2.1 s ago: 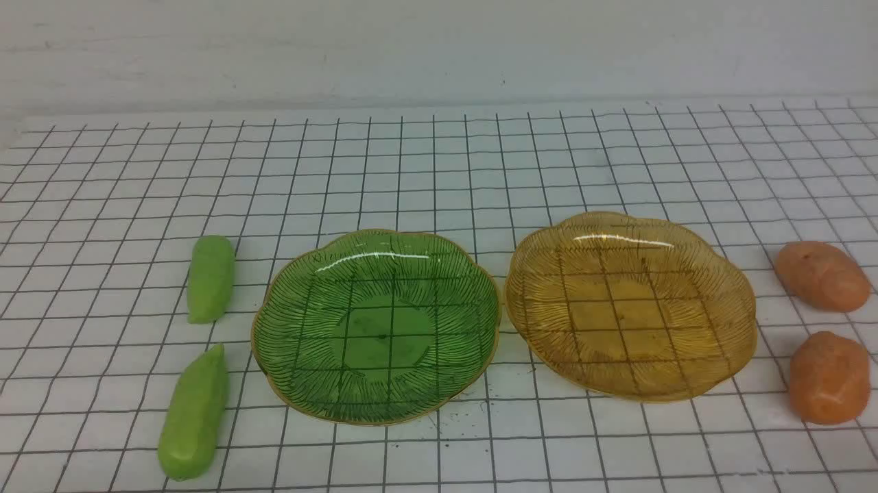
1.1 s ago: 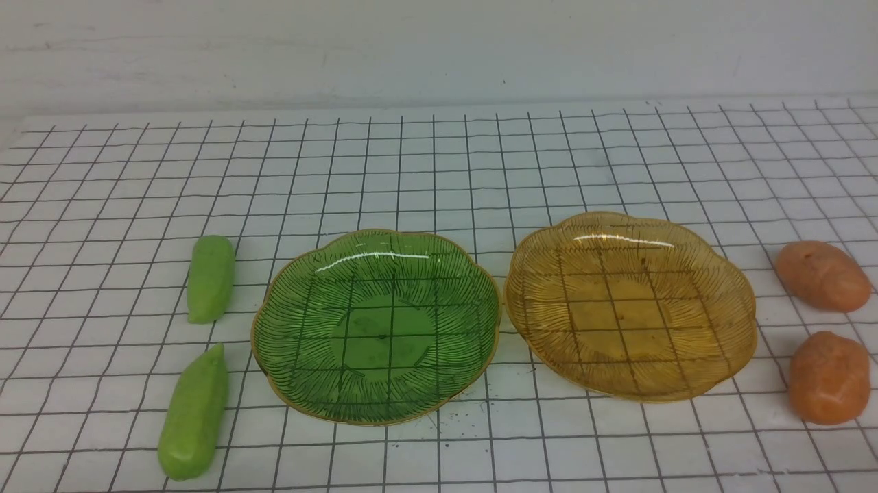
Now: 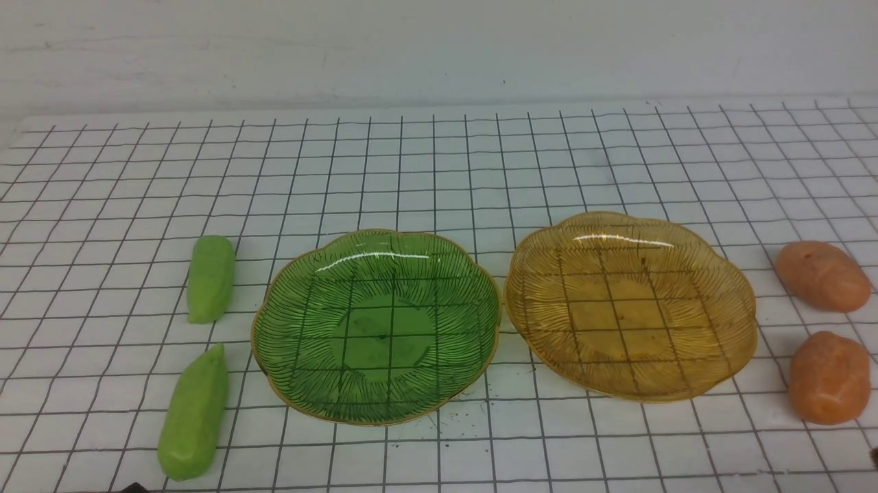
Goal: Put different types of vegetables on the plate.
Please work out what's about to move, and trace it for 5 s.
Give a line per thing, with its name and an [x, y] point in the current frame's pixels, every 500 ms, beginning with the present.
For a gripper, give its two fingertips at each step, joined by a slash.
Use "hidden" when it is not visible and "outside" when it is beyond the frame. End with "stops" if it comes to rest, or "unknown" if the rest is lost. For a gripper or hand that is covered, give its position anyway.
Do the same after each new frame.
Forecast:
round brown potato: [829, 377] [829, 377] [829, 377] [829, 377] [843, 379] [855, 281] [688, 291] [670, 295] [672, 301] [680, 305] [681, 306]
oblong brown potato: [823, 275] [823, 275] [823, 275] [823, 275] [823, 275] [823, 275] [823, 275] [823, 275] [823, 275] [819, 273] [839, 247]
robot's left gripper: outside [168, 486]/[168, 486] outside outside outside stops
robot's right gripper: outside outside outside [818, 332]/outside [817, 359]/outside [841, 240]/outside [655, 264]/[710, 270] [656, 254]/[726, 258] [787, 235]/[859, 235] [787, 275]/[845, 264] [818, 291]/[875, 286]

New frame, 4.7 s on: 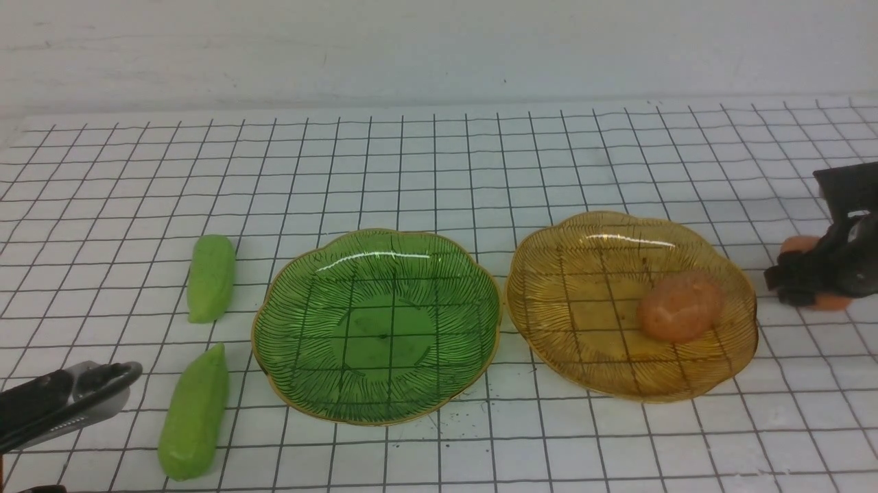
oblong brown potato: [818, 273] [849, 234] [680, 259] [649, 326] [632, 334] stops
larger green gourd: [193, 414] [193, 414] [193, 414] [193, 414] [193, 414] [193, 414] [193, 414] [221, 403] [301, 378] [381, 353] [390, 349]
robot's left gripper: outside outside outside outside [29, 477]/[77, 467] [84, 433]/[131, 425] [156, 428]/[217, 416] [153, 444]/[197, 438] [198, 308]/[243, 299] [343, 311]/[392, 304] [217, 245]/[279, 245]
robot's right gripper: [789, 296]/[842, 288] [807, 253]/[867, 259] [645, 276]/[692, 279] [618, 337]/[683, 324] [685, 249]/[762, 236] outside outside outside outside outside outside

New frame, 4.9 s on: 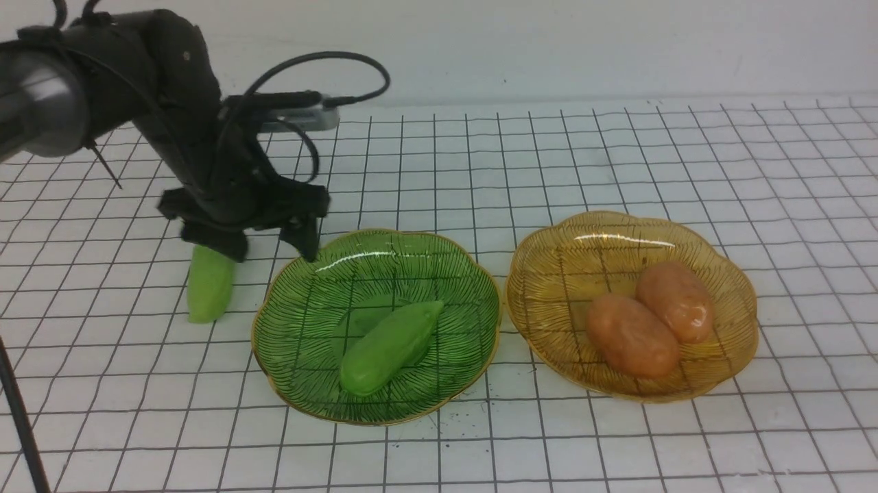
smaller green gourd: [210, 278] [206, 278] [209, 277] [302, 267] [332, 302] [341, 307] stops
robot's left gripper: [254, 253]/[314, 254] [182, 282]/[240, 279] [183, 300]/[219, 300] [272, 274]/[308, 278] [318, 301]/[374, 317] [311, 235]/[327, 239] [251, 129]/[251, 129] [248, 126]/[248, 126] [245, 126]/[245, 126] [234, 124]/[234, 124] [229, 119]/[229, 119]

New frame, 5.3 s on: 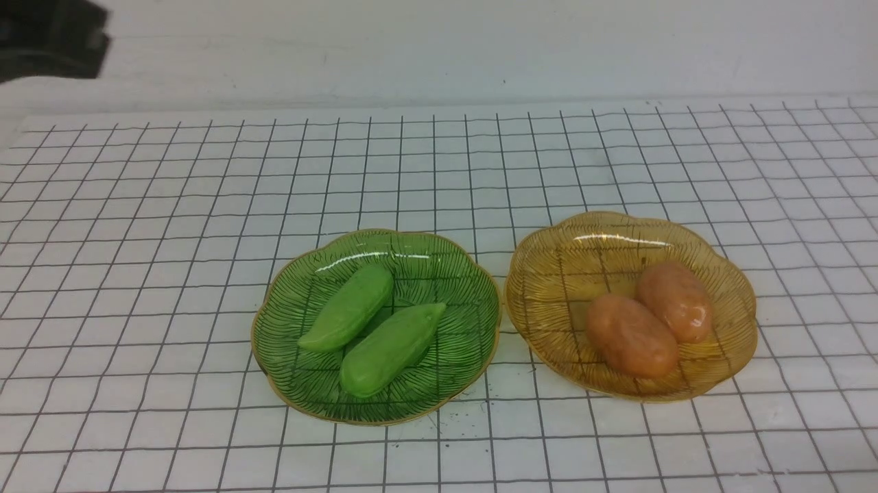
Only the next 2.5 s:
robot's left gripper: [59, 53]/[59, 53] outside [19, 414]/[19, 414] [107, 483]/[107, 483] outside outside

